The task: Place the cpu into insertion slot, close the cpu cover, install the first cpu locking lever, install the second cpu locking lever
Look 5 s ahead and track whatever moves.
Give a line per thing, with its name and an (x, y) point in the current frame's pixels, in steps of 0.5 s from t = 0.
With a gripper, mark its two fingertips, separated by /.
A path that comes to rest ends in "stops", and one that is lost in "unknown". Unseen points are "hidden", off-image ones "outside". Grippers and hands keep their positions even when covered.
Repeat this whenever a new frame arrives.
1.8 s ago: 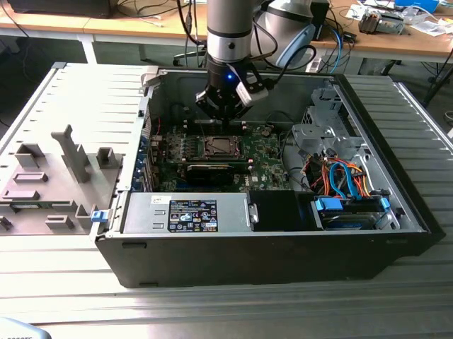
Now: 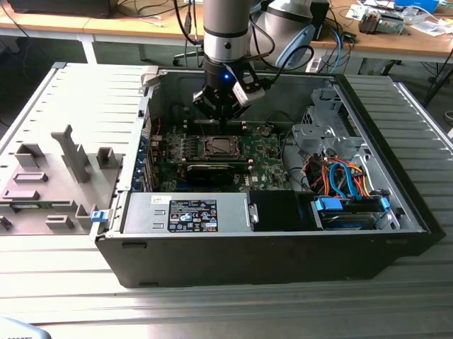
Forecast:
gripper: (223, 133)/(223, 133) (222, 133)/(221, 133) (221, 133)/(221, 133) (220, 133)/(220, 133) (218, 133)/(218, 133) (216, 132)/(216, 133) (212, 132)/(212, 132) (208, 131)/(208, 131) (204, 131)/(203, 131) (201, 131)/(201, 131) (199, 131)/(199, 131)

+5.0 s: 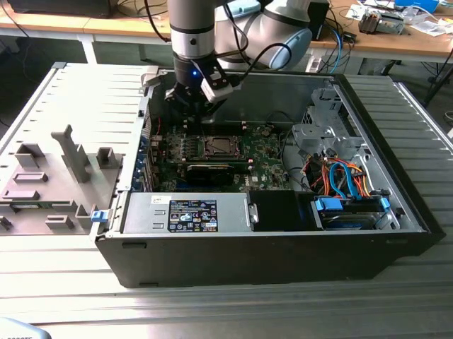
gripper: (199, 131)/(199, 131) (196, 131)/(196, 131) (194, 131)/(194, 131) (192, 131)/(192, 131) (191, 131)/(190, 131) (189, 131)/(189, 131) (187, 131)/(187, 131) (186, 131)/(186, 131) (186, 131)/(185, 131) (188, 130)/(188, 130) (189, 129)/(188, 129)

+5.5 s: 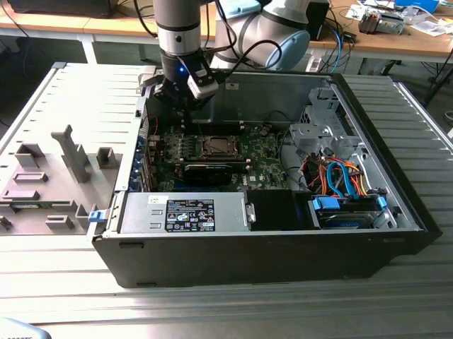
metal cpu locking lever: (200, 129) (200, 128) (201, 128) (202, 128) (204, 127) (208, 128) (214, 129) stops
gripper: (189, 126)/(188, 126) (192, 125)/(192, 125) (195, 122)/(195, 122) (196, 119)/(196, 119) (201, 118)/(201, 118) (204, 118)/(204, 118) (204, 118)/(204, 118) (204, 119)/(204, 119) (204, 121)/(204, 121) (204, 124)/(204, 124) (206, 128)/(206, 128)

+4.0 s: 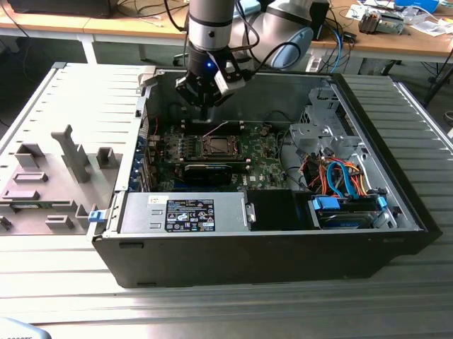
gripper: (204, 121)/(204, 121) (204, 124)/(204, 124) (206, 128)/(206, 128) (212, 133)/(211, 133) (219, 137)/(218, 137) (220, 138)/(220, 138) (222, 138)/(222, 138) (225, 138)/(225, 138) stops

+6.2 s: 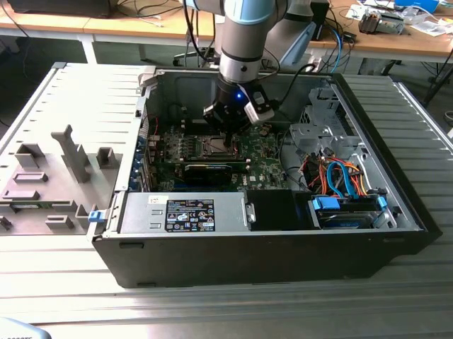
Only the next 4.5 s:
gripper: (228, 145)/(228, 145) (228, 143)/(228, 143) (228, 142)/(228, 142) (228, 140)/(228, 140) (229, 138)/(228, 138) (229, 138)/(228, 138) (234, 138)/(234, 138) stops

